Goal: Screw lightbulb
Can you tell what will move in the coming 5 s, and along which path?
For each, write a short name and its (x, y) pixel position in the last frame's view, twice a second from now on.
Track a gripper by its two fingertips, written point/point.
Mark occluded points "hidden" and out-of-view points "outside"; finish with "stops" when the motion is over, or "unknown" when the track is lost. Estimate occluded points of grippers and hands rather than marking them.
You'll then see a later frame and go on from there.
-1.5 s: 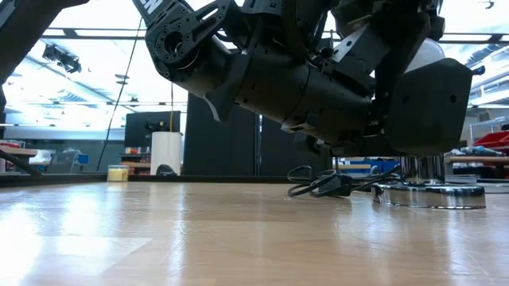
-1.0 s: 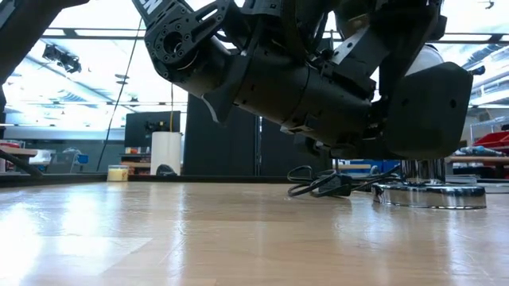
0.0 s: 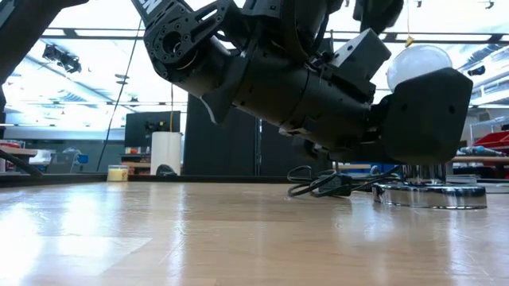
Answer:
white light bulb: (420, 91) (432, 89) (444, 86) (474, 81) hidden hidden hidden (504, 192) (497, 187) (474, 182) (451, 177)
chrome lamp base with socket: (427, 180) (436, 180) (445, 181) (437, 180) (385, 172) (372, 171) stops
black power cord with plug: (328, 182) (330, 182) (333, 183) (333, 183) (316, 182) (296, 182) stops
robot's left gripper: (400, 157)/(433, 158) (401, 155)/(435, 155) (410, 148)/(460, 141) (407, 154)/(448, 153) (353, 152)/(381, 160) (352, 108)/(385, 110) (351, 102)/(390, 100) (349, 106)/(387, 106) (381, 95)/(421, 93) (393, 101)/(423, 110) (398, 126)/(422, 133)
robot's right gripper: (378, 10)/(364, 45) (457, 13)/(392, 35) (456, 34)/(394, 52) (463, 27)/(399, 49) outside/(490, 40) outside outside outside outside (464, 84)/(421, 107) outside

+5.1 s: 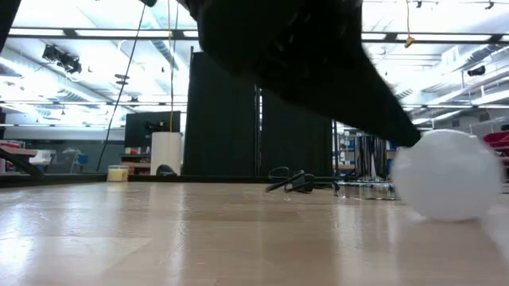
white light bulb: (447, 176) (441, 175) (434, 175) (428, 175) (447, 176) (466, 177) (483, 178) (492, 180) (492, 180) (492, 180) (483, 178)
robot's left gripper: (390, 136)/(409, 146) (371, 153)/(392, 161) (334, 158)/(350, 176) (351, 151)/(369, 166) (391, 133)/(415, 142) (393, 158)/(407, 178) (416, 139)/(439, 157) (425, 114)/(453, 122) (420, 94)/(447, 95) (390, 137)/(404, 146) (387, 143)/(400, 153)
robot's right gripper: outside outside/(468, 119) (503, 120)/(450, 130) outside outside outside outside outside outside outside (491, 140)/(502, 150)

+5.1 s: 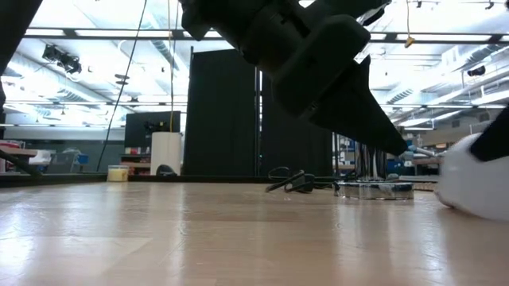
white light bulb: (480, 177) (437, 177) (394, 177) (331, 176) (345, 176) (384, 177) (386, 177) (377, 177) (376, 172) (381, 164) (365, 74)
robot's left gripper: (387, 143)/(400, 153) (385, 146)/(398, 156) (332, 166)/(332, 179) (284, 178)/(260, 200) (303, 167)/(290, 191) (337, 144)/(337, 163) (343, 136)/(348, 153) (343, 137)/(350, 154) (339, 141)/(344, 159) (318, 49)/(323, 43) outside
robot's right gripper: (475, 157)/(491, 160) (467, 174)/(479, 170) (413, 189)/(416, 174) (332, 207)/(344, 191) (341, 166)/(338, 157) (411, 155)/(393, 148) (385, 145)/(389, 145) (367, 156)/(384, 155) (347, 184)/(372, 176) (374, 192)/(387, 175) (367, 69)/(363, 77)

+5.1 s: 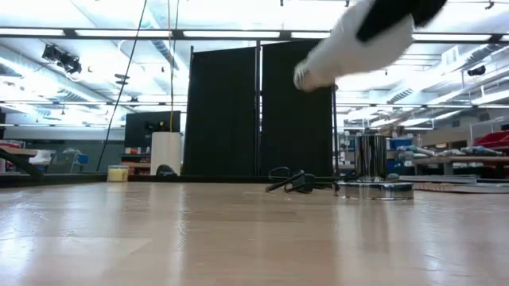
white light bulb: (360, 45) (357, 19) (379, 17) (395, 31) (394, 33) (386, 57) (369, 64) (354, 70) (357, 73) (367, 82) (366, 95)
robot's left gripper: outside outside outside (343, 13)/outside (339, 30)/(341, 20) (321, 74)/(326, 69) (336, 104)/(341, 102) (345, 99)/(349, 94) (344, 103)/(352, 97) (348, 114)/(356, 113) (352, 144)/(365, 145)
robot's right gripper: (363, 39)/(357, 57) outside/(339, 11) (386, 7)/(375, 35) (407, 19)/(392, 43) (404, 22)/(391, 46) (394, 44)/(384, 68) (386, 56)/(384, 87) (356, 53)/(358, 82) (346, 57)/(350, 85) (366, 55)/(364, 84) (367, 74)/(365, 102)

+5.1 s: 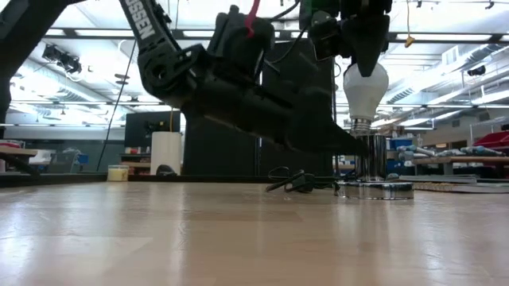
white light bulb: (365, 95) (372, 108) (365, 109) stops
robot's left gripper: (352, 151)/(366, 151) (357, 142)/(378, 141) (356, 128)/(378, 126) (359, 126)/(375, 124) (359, 129)/(373, 128) (358, 135)/(372, 134) (357, 138)/(370, 138) (340, 152)/(355, 151) (342, 171)/(361, 174) (352, 161)/(372, 162) (356, 158)/(372, 156)
robot's right gripper: (366, 75)/(365, 102) (371, 91)/(372, 117) (360, 96)/(360, 120) (364, 102)/(363, 126) (370, 115)/(354, 126) (371, 130)/(346, 137) (369, 133)/(348, 138) (368, 134)/(347, 139) (367, 135)/(346, 139) (363, 133)/(346, 139) (357, 132)/(347, 139)

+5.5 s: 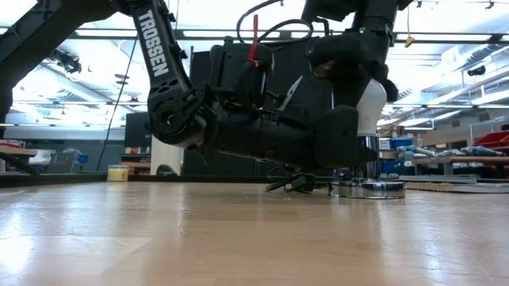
robot's left gripper: (357, 156)/(374, 154) (359, 156)/(375, 153) (359, 157)/(375, 156) (359, 159)/(375, 159) (358, 162)/(374, 163) (359, 164)/(375, 164) (362, 163)/(378, 162) (362, 164)/(377, 164) stops
robot's right gripper: (343, 133)/(357, 140) (335, 134)/(364, 141) (332, 131)/(366, 139) (327, 110)/(363, 123) (333, 72)/(361, 85) (366, 42)/(341, 54) (387, 67)/(344, 76) (384, 80)/(341, 90) (401, 101)/(350, 114) (389, 131)/(343, 136) (377, 133)/(347, 136)

